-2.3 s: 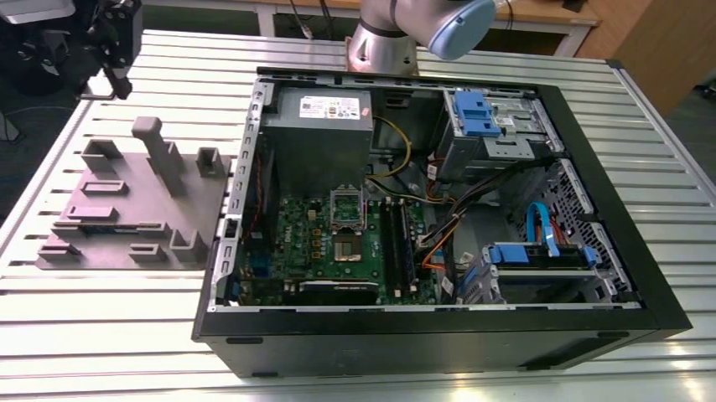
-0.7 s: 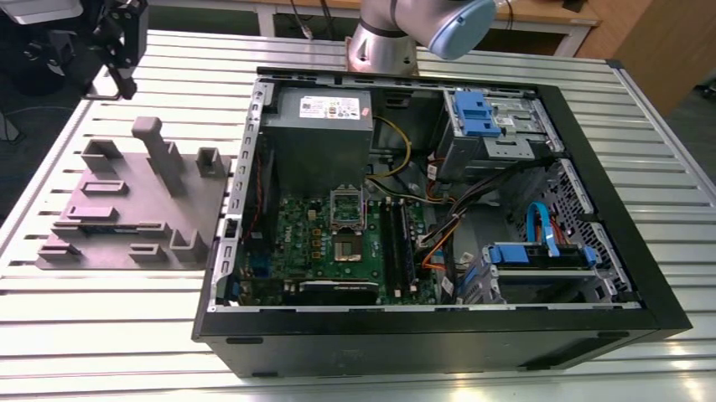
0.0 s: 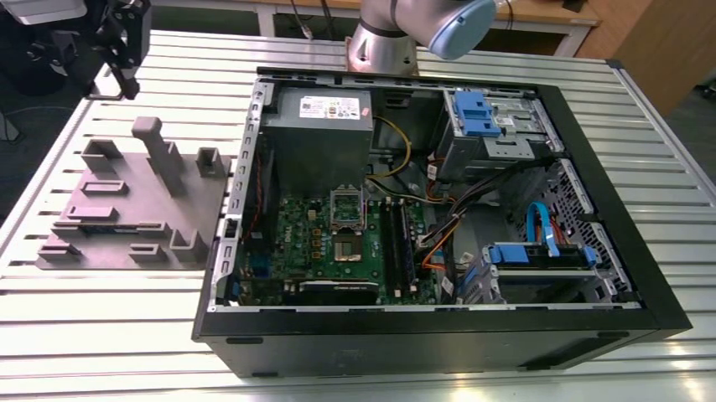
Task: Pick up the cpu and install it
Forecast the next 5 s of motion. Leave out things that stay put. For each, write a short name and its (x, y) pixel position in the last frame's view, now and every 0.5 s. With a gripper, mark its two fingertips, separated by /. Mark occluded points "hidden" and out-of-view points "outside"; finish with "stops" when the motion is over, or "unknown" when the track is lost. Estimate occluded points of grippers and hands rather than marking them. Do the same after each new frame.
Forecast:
square silver CPU: (106, 88) (109, 88) (110, 88) (112, 88) (113, 88) (115, 88) (117, 88) (118, 88) stops
gripper: (132, 100)/(95, 98) (133, 100)/(97, 98) (135, 100)/(98, 99) (137, 100)/(100, 99) (138, 100)/(102, 99) (140, 100)/(103, 99) (142, 100)/(105, 99) (143, 100)/(107, 99) stops

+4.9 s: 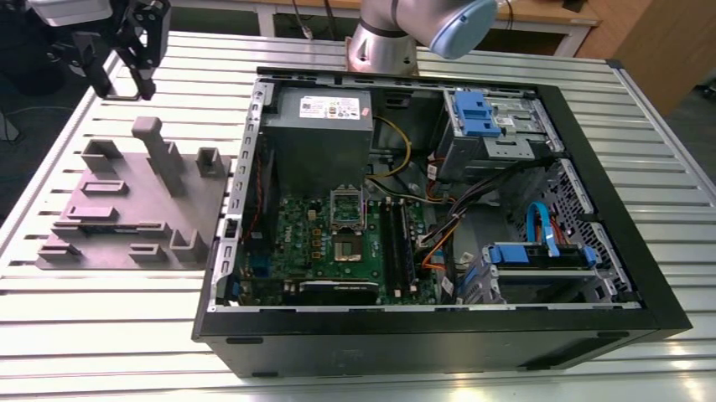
square silver CPU: (123, 88) (125, 89) (127, 89) (130, 89) (131, 89) (133, 89) (134, 89) (136, 89) stops
gripper: (148, 100)/(111, 99) (149, 100)/(113, 99) (152, 100)/(116, 99) (154, 101)/(118, 99) (156, 101)/(120, 99) (158, 101)/(121, 99) (159, 101)/(123, 99) (161, 101)/(124, 99) stops

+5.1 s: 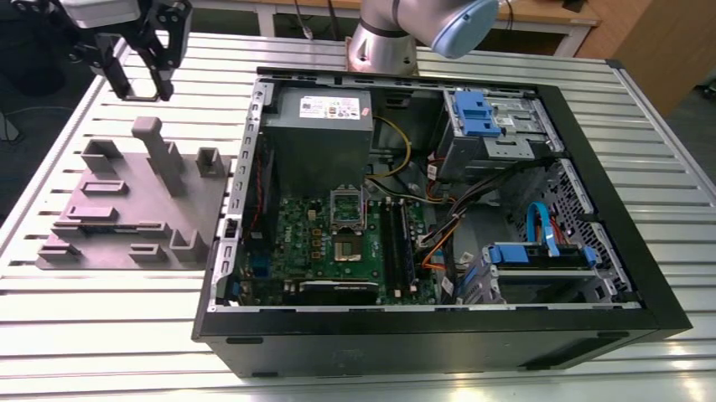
square silver CPU: (141, 89) (143, 90) (144, 90) (146, 90) (148, 90) (150, 90) (152, 90) (154, 90) stops
gripper: (166, 101)/(130, 99) (168, 101)/(131, 99) (169, 101)/(133, 99) (171, 101)/(135, 99) (173, 101)/(136, 99) (174, 101)/(138, 100) (176, 101)/(140, 100) (177, 101)/(141, 100) stops

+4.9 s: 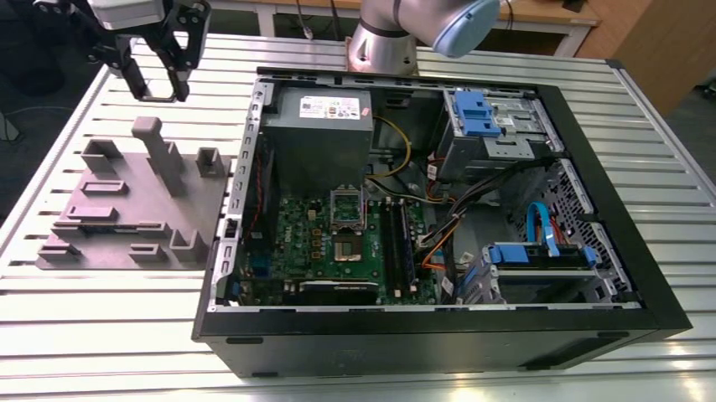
square silver CPU: (159, 90) (161, 91) (162, 91) (164, 91) (165, 92) (167, 92) (168, 92) (169, 93) stops
gripper: (182, 101)/(146, 100) (184, 101)/(148, 100) (185, 101)/(149, 100) (187, 101)/(151, 100) (188, 101)/(152, 100) (188, 103)/(152, 101) (189, 103)/(153, 101) (193, 103)/(157, 102) stops

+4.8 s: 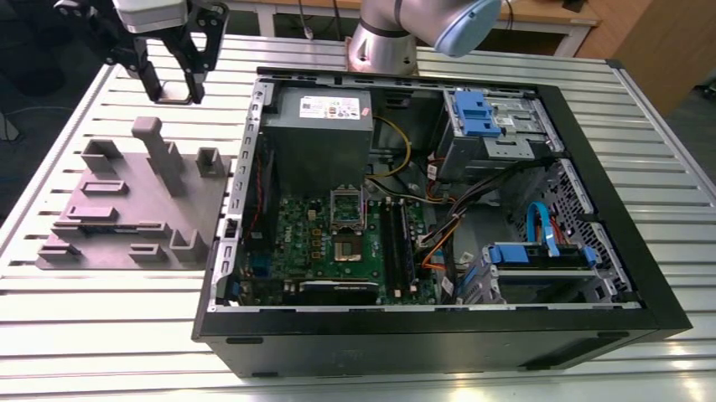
square silver CPU: (173, 93) (175, 93) (177, 93) (177, 94) (176, 98) (180, 98) (181, 98) (181, 98) (185, 99) (195, 99) (201, 99)
gripper: (197, 103)/(161, 102) (198, 103)/(162, 102) (200, 103)/(164, 102) (201, 103)/(165, 102) (202, 109)/(165, 107) (205, 109)/(168, 108) (205, 109)/(169, 108) (205, 109)/(169, 108) (208, 109)/(172, 108) (217, 109)/(181, 108) (224, 109)/(187, 108)

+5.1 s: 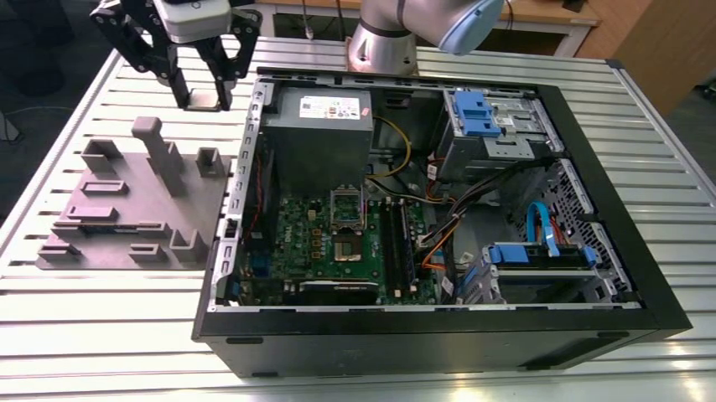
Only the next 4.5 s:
square silver CPU: (202, 99) (209, 99) (212, 99) (214, 99) (218, 100) (223, 100) stops
gripper: (225, 110)/(189, 108) (231, 110)/(195, 108) (236, 110)/(200, 108) (236, 110)/(200, 108) (239, 110)/(203, 108) (245, 110)/(209, 109) stops

